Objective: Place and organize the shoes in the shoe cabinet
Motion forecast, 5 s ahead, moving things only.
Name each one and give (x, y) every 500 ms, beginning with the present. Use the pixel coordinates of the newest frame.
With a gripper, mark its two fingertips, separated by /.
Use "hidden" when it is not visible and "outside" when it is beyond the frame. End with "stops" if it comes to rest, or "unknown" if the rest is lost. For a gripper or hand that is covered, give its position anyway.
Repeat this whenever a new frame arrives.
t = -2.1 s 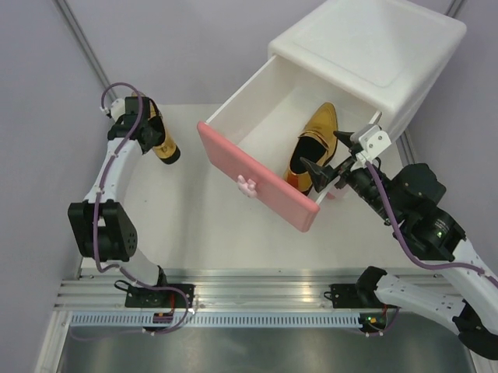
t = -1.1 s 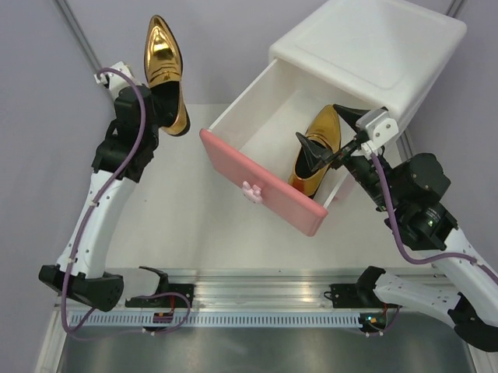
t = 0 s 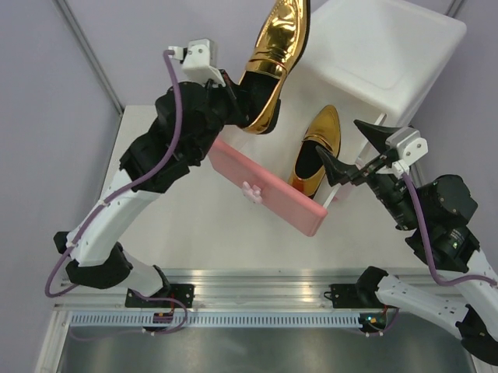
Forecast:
gold loafer: (275, 61) (274, 73) (274, 80) (276, 85) (277, 87) (277, 88) (273, 99) (270, 114) (274, 124) (282, 124) (284, 128)
robot's left gripper: (245, 88)/(245, 88) (245, 98)/(245, 98) (247, 104)/(247, 104) (249, 105)/(249, 105) (251, 109)/(251, 109) (250, 105)/(250, 105) (218, 81)/(248, 83) (214, 86)/(248, 87) (207, 87)/(242, 88) (188, 87)/(227, 86) (187, 84)/(228, 83)
robot's right gripper: (319, 145)/(354, 120) (322, 145)/(358, 121) (290, 124)/(323, 94) (267, 105)/(296, 75) (272, 91)/(297, 68) (281, 84)/(281, 84) (280, 88)/(280, 88) (274, 100)/(274, 100) (285, 105)/(285, 105) (291, 105)/(291, 105) (293, 114)/(293, 114)

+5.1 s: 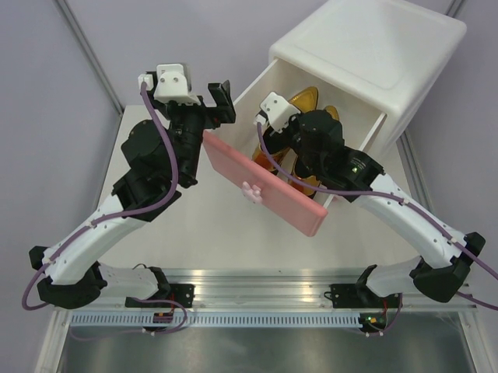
gold loafer: (285, 129) (280, 128) (282, 133) (282, 134) (282, 134) (282, 134) (282, 134) (282, 133) (288, 128) (302, 116) (322, 100)
gold loafer: (316, 152) (316, 152) (316, 152) (316, 152) (316, 152) (316, 152) (316, 152) (317, 151) (323, 146) (339, 132) (359, 113)
drawer with dark pink front: (289, 145) (289, 145) (289, 145) (289, 145) (289, 145) (289, 145) (289, 145) (291, 145) (299, 138) (321, 123) (345, 105)
robot's left gripper: (187, 82)/(227, 81) (187, 79)/(228, 78) (191, 69)/(233, 68) (196, 57)/(240, 56) (188, 70)/(231, 75) (158, 131)/(194, 143) (225, 190)/(251, 211) (246, 179)/(268, 193) (261, 172)/(275, 183) (280, 150)/(295, 162) (308, 124)/(324, 133)
robot's right gripper: (294, 115)/(294, 115) (291, 109)/(291, 109) (292, 118)/(292, 118) (286, 123)/(302, 110) (305, 115)/(340, 92) (343, 129)/(385, 114) (384, 128)/(430, 123) (394, 132)/(440, 130) (408, 136)/(453, 137) (405, 141)/(447, 142) (394, 143)/(435, 139)

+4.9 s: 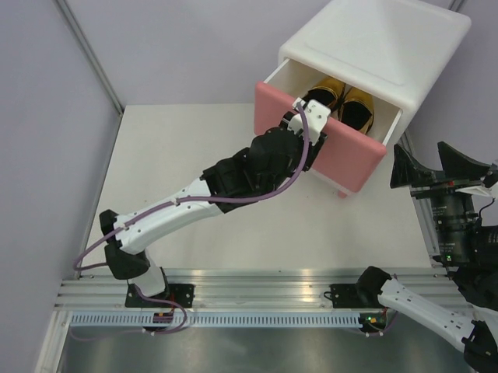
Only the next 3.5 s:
gold loafer: (317, 104) (331, 90) hidden hidden hidden hidden hidden hidden
gold loafer: (355, 118) (368, 103) hidden hidden hidden hidden hidden hidden
drawer with dark pink front: (340, 110) (356, 95) (362, 89) (363, 88) stops
robot's left gripper: (302, 131)/(318, 140) (323, 112)/(339, 119) (329, 103)/(352, 113) (329, 102)/(359, 114) (335, 101)/(365, 117) (260, 113)/(293, 127) (162, 179)/(192, 183) (147, 204)/(176, 203)
robot's right gripper: (398, 143)/(439, 140) (386, 145)/(424, 138) (381, 145)/(419, 138) (380, 150)/(416, 143) (382, 157)/(417, 151) (399, 162)/(435, 157) (409, 186)/(444, 184) (411, 192)/(447, 191)

